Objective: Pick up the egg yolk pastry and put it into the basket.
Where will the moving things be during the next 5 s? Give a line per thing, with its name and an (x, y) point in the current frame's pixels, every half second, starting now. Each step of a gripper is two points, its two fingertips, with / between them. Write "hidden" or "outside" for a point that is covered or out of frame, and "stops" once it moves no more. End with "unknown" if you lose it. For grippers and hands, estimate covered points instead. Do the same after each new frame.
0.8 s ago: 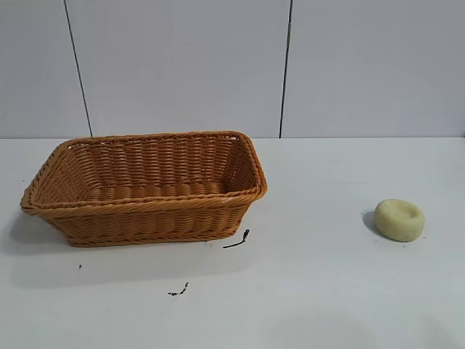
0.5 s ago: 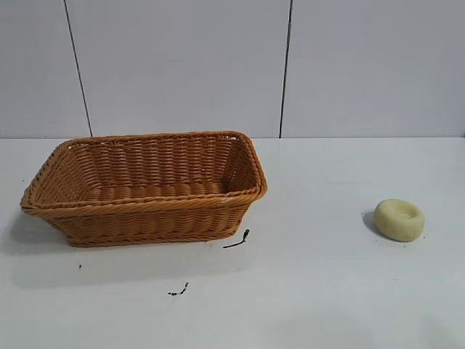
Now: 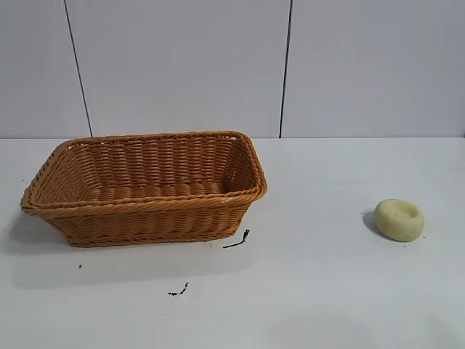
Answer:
pale yellow egg yolk pastry: (399, 220) (399, 220) (399, 220) (399, 220) (399, 220) (398, 190) (397, 123) (351, 72) (239, 116) (172, 165) (171, 174)
black robot gripper: outside outside (452, 147)/(464, 142) (421, 178)/(448, 172) (391, 210)/(431, 203) (374, 198)/(421, 189) (377, 132)/(418, 118) (334, 81)/(371, 63) (225, 126)/(256, 107) (174, 165)/(205, 148) (220, 135)/(261, 123)

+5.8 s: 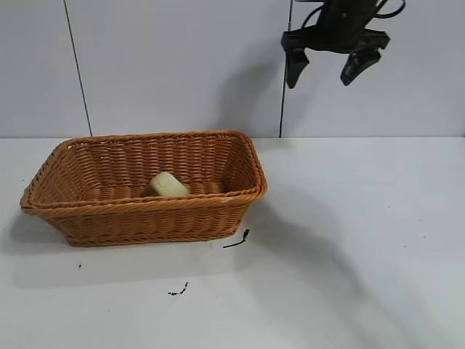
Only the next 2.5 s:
black robot gripper: (291, 88)/(346, 85) (345, 82)/(405, 81) (415, 44)/(461, 41) outside outside outside

